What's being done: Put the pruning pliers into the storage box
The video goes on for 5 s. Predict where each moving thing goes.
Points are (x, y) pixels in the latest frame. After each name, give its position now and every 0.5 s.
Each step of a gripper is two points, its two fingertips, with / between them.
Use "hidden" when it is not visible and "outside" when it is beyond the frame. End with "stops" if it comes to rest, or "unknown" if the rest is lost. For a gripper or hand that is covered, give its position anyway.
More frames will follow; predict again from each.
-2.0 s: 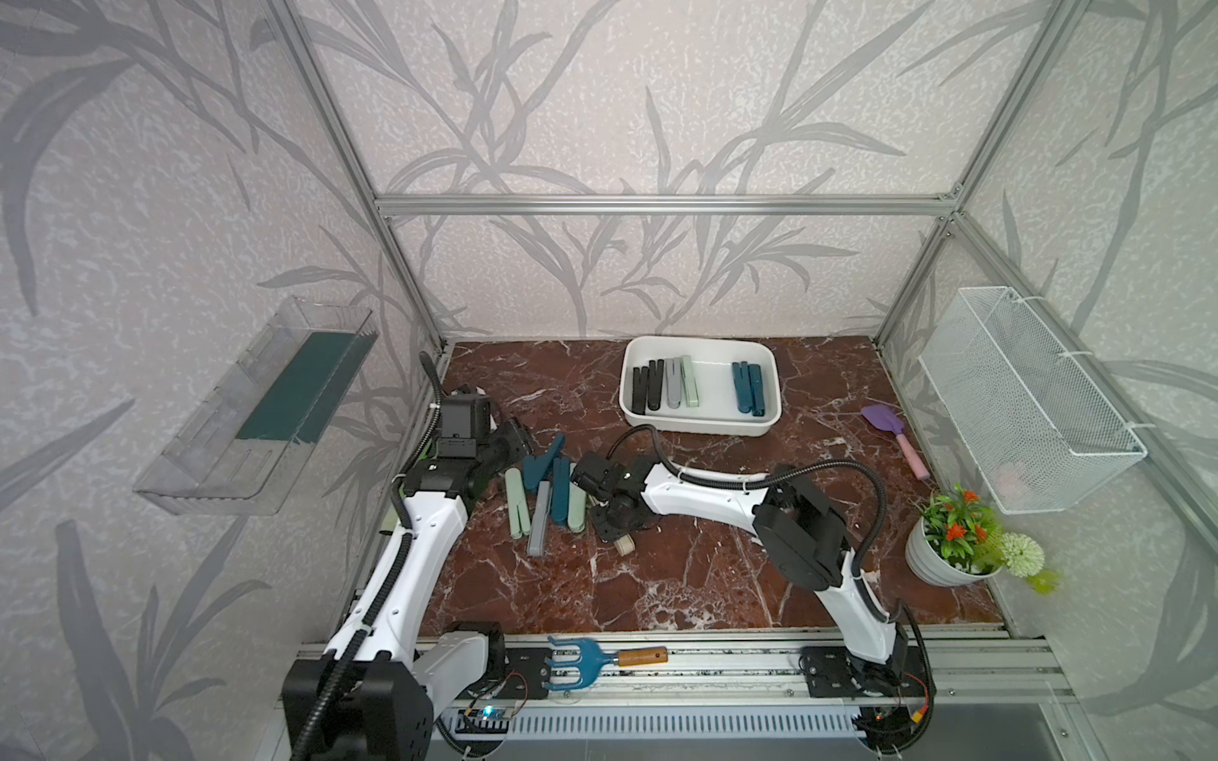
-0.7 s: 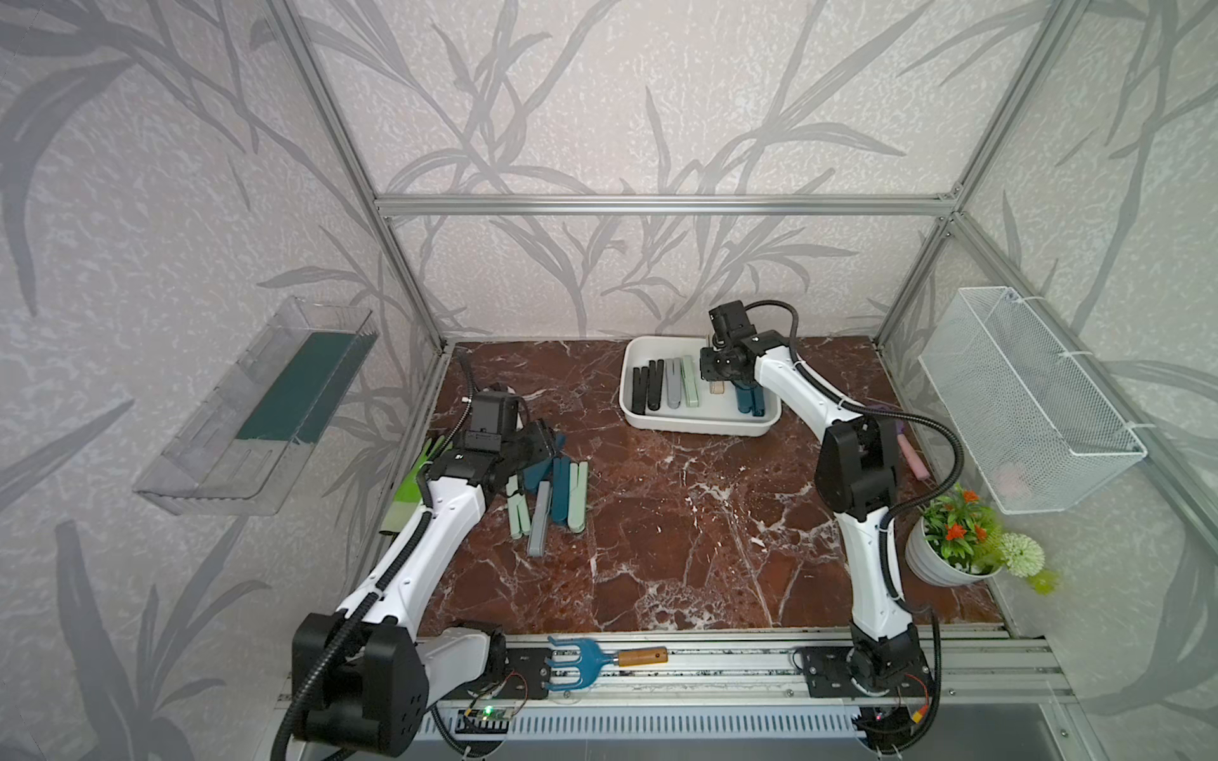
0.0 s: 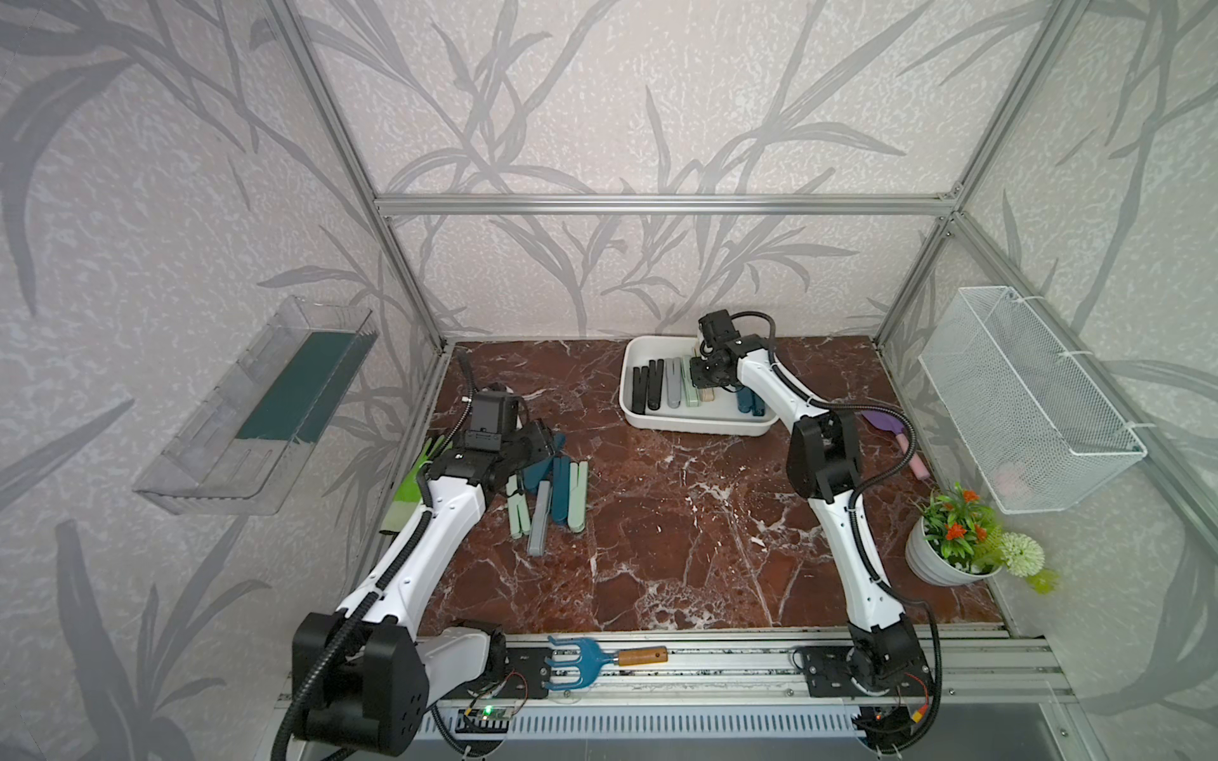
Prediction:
robot's left gripper: (525, 446)/(551, 435) (524, 446)/(551, 434) (524, 446)/(551, 435) (524, 446)/(551, 434) (525, 443)/(552, 432) (525, 444)/(552, 433) (525, 444)/(552, 433) (545, 461)/(573, 454) (562, 497)/(591, 492) (512, 484)/(537, 470) (504, 501)/(527, 485)
robot's right gripper: (698, 378)/(709, 377) (696, 380)/(707, 379) (694, 380)/(705, 380) (698, 383)/(709, 383) (698, 372)/(709, 373) (697, 385)/(708, 386) (691, 382)/(709, 385) (694, 366)/(715, 369) (697, 384)/(720, 386) (604, 471)/(631, 468) (573, 505)/(601, 499)

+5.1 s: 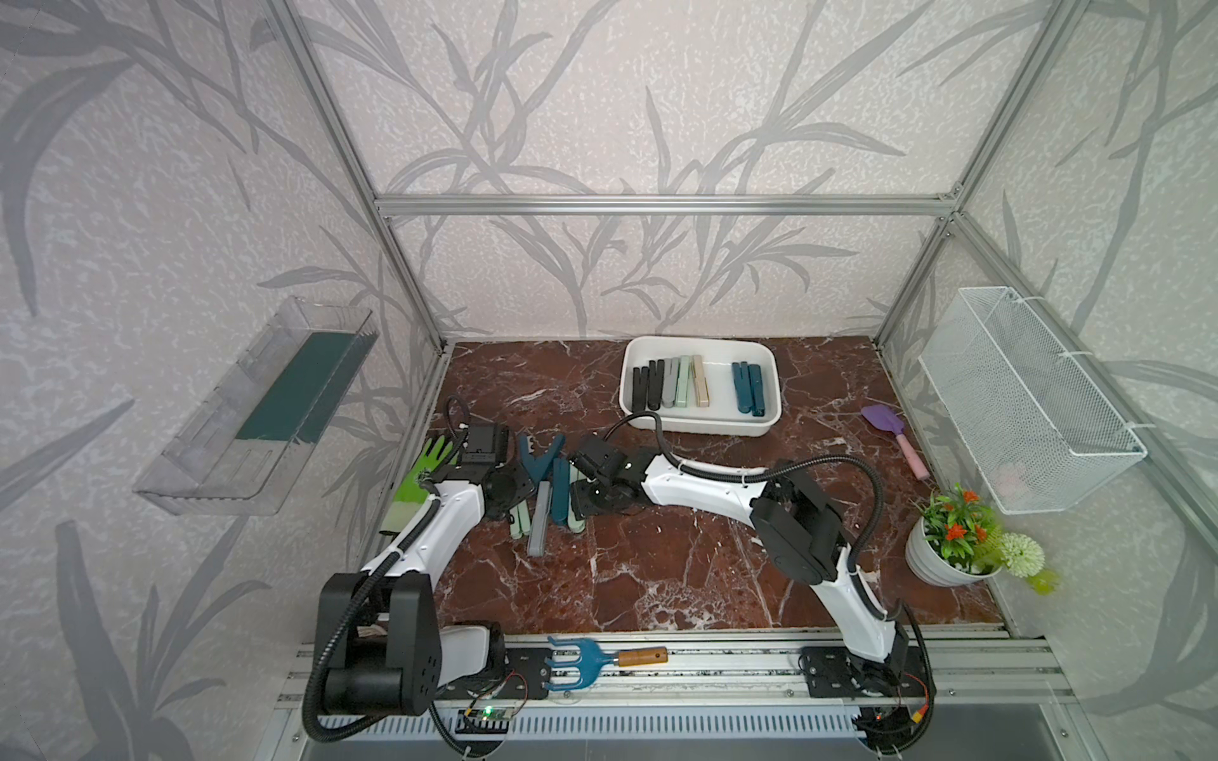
gray pruning pliers: (540, 517) (540, 517) (540, 517) (540, 517) (540, 517) hidden hidden hidden (580, 394) hidden hidden
light green pruning pliers: (577, 495) (577, 497) (578, 497) (591, 488) (612, 476) stops
robot's left gripper: (503, 501)/(526, 485) (502, 502)/(524, 486) (502, 500)/(525, 483) (515, 501)/(541, 486) (522, 534)/(550, 519) (523, 547)/(549, 533) (533, 545)/(545, 539) (536, 500)/(548, 496) (614, 377)/(626, 377) (696, 364)/(707, 365) (697, 372)/(707, 373)
robot's right gripper: (573, 505)/(601, 499) (565, 510)/(593, 502) (565, 513)/(593, 504) (598, 508)/(625, 501) (635, 480)/(653, 476) (645, 462)/(665, 458) (656, 458)/(676, 453) (702, 429)/(723, 428) (753, 409)/(775, 413) (762, 398)/(782, 402) (769, 402)/(776, 403)

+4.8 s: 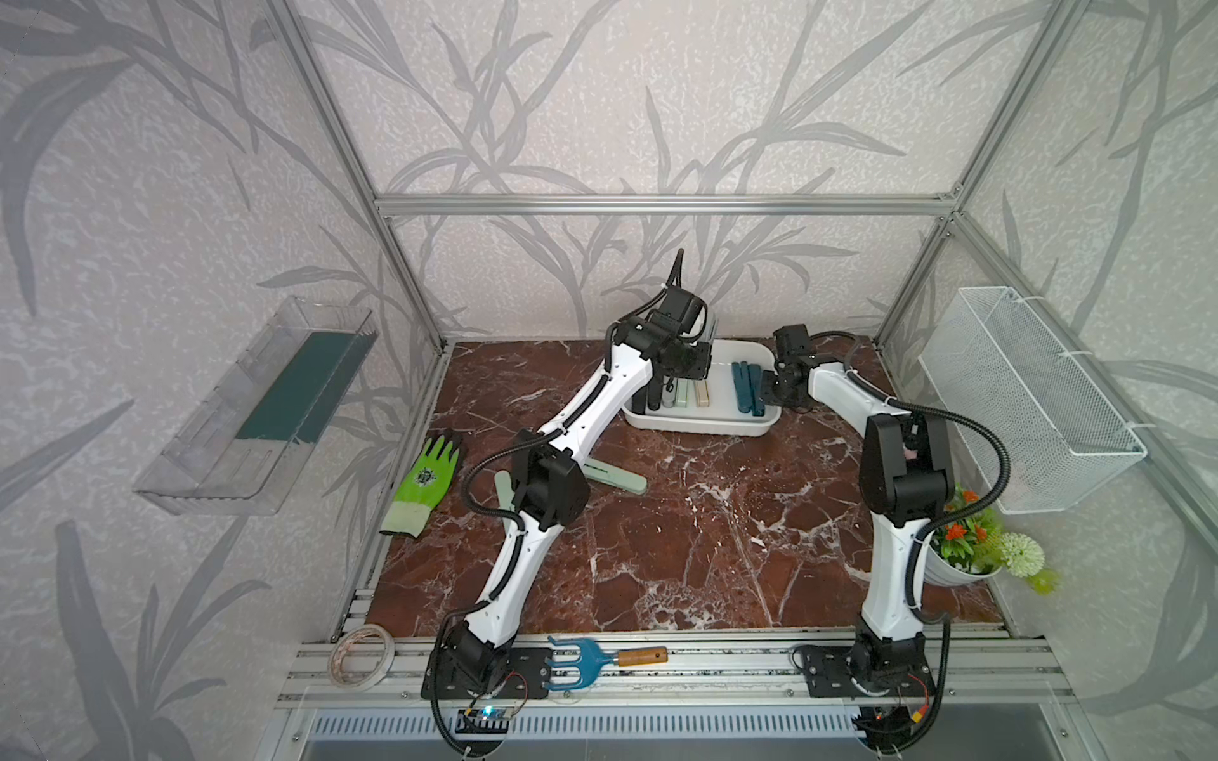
white storage box: (700, 386) (698, 386) (690, 408) (683, 420) stops
beige pruning pliers: (700, 380) (698, 382) (688, 403) hidden hidden hidden (676, 419) (676, 419) (676, 419) hidden (676, 419)
robot's left gripper: (697, 367)/(708, 368) (695, 380)/(705, 380) (700, 407)/(711, 407) (708, 429)/(719, 428) (703, 438)/(713, 437) (689, 438)/(699, 437) (683, 433)/(694, 433) (681, 430)/(698, 429) (684, 408)/(703, 408) (562, 389)/(583, 383) (498, 425)/(518, 414)
robot's right gripper: (766, 396)/(777, 398) (768, 405)/(772, 405) (762, 430)/(766, 431) (761, 441)/(765, 442) (760, 445)/(764, 447) (759, 445)/(764, 447) (757, 443)/(765, 446) (757, 442)/(766, 445) (762, 435)/(772, 437) (691, 427)/(711, 423) (617, 534)/(627, 507)

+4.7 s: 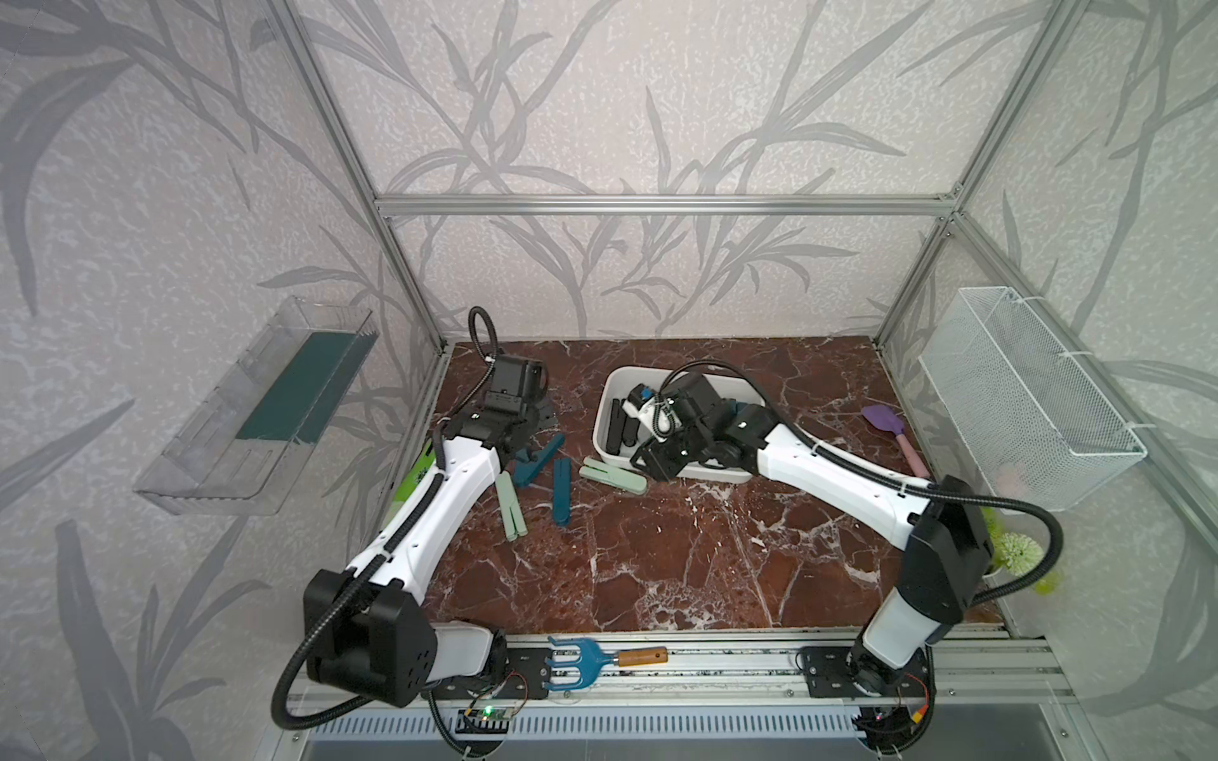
light green pruning pliers: (613, 476) (612, 476) (611, 479) (611, 479) (611, 481) (615, 476) (625, 426) (620, 420) (614, 417) stops
robot's left gripper: (520, 414)/(541, 405) (496, 428)/(516, 416) (495, 429)/(515, 418) (495, 430)/(515, 419) (494, 429)/(514, 418) (494, 428)/(514, 417) (530, 412)/(551, 401) (588, 401)/(605, 391) (608, 401)/(618, 396) (609, 400)/(618, 396) (598, 400)/(608, 394)
robot's right gripper: (633, 464)/(649, 448) (627, 526)/(637, 498) (633, 500)/(646, 474) (631, 491)/(643, 466) (626, 498)/(636, 477) (628, 508)/(635, 495) (634, 454)/(643, 449) (621, 440)/(626, 438) (617, 438)/(619, 438) (617, 441)/(621, 441) (614, 453)/(632, 435)

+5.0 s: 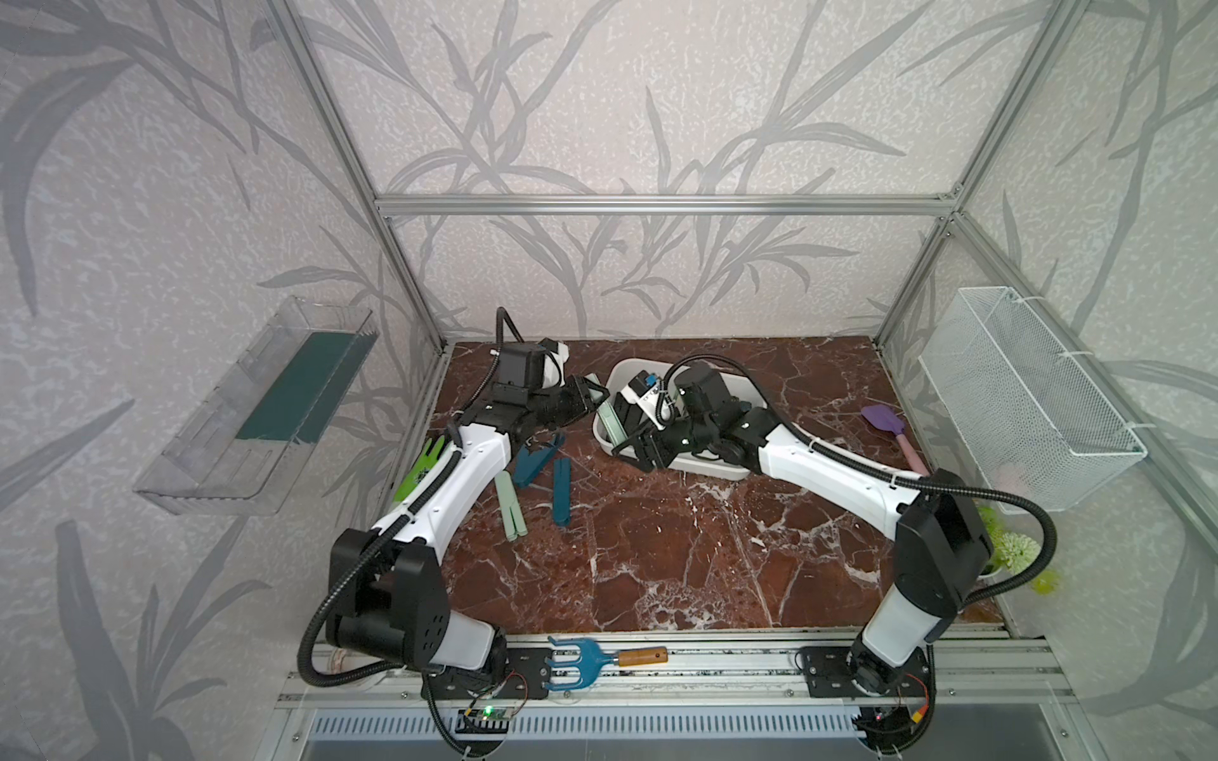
robot's left gripper: (598, 400)/(608, 394) (602, 413)/(612, 406) (600, 411)/(610, 403) (604, 413)/(614, 405) (602, 415)/(615, 406) (601, 417)/(617, 406) (604, 413)/(613, 406) (601, 412)/(611, 405) (577, 403)/(598, 389) (571, 401)/(592, 387) (546, 392)/(566, 376)

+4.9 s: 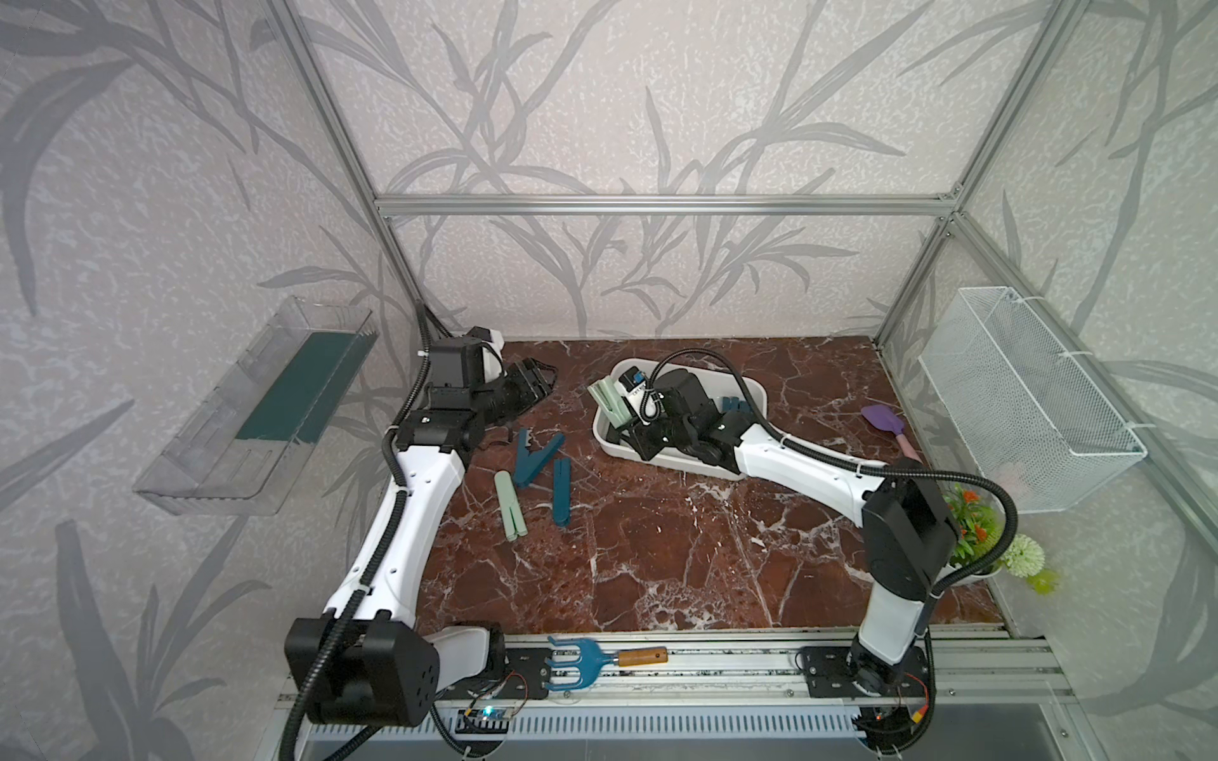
light green pruning pliers: (613, 407) (614, 412) (614, 415) (613, 414) (630, 404) (680, 386) (708, 397) (707, 414) stops
robot's left gripper: (537, 388)/(558, 372) (579, 404)/(602, 384) (592, 409)/(612, 393) (596, 403)/(604, 397) (578, 399)/(598, 386) (517, 404)/(542, 390) (506, 420)/(532, 406) stops
robot's right gripper: (617, 432)/(627, 424) (614, 434)/(624, 426) (612, 434)/(621, 427) (611, 434)/(621, 427) (616, 430)/(626, 423) (695, 399)/(708, 397) (706, 416)/(719, 417) (705, 431)/(717, 434) (699, 431)/(711, 434) stops

